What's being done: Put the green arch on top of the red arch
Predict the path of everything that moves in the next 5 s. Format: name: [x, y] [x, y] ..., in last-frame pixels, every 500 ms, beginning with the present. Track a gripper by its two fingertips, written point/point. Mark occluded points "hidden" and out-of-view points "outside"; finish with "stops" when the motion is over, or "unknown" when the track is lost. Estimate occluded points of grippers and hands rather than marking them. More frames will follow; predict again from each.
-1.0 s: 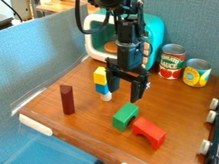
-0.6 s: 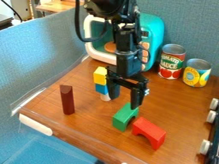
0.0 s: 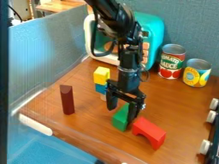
green arch block: [126, 116] [127, 115] [142, 112] [156, 109] [163, 115] [156, 120] [154, 124] [156, 124] [156, 126] [156, 125] [151, 122]
black robot gripper: [111, 109]/[131, 121] [118, 112]/[133, 119] [132, 111]/[149, 114] [145, 111]/[166, 109] [154, 119]/[172, 113] [149, 126]/[165, 118] [149, 131]/[163, 122] [152, 131]/[165, 121] [153, 133]/[166, 123] [152, 132]/[165, 122] [148, 131]/[160, 120]

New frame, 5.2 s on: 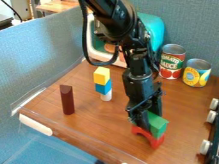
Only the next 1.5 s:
black robot gripper: [146, 130]/[158, 119] [145, 130]/[157, 119] [146, 130]/[161, 117] [152, 108]/[171, 94]

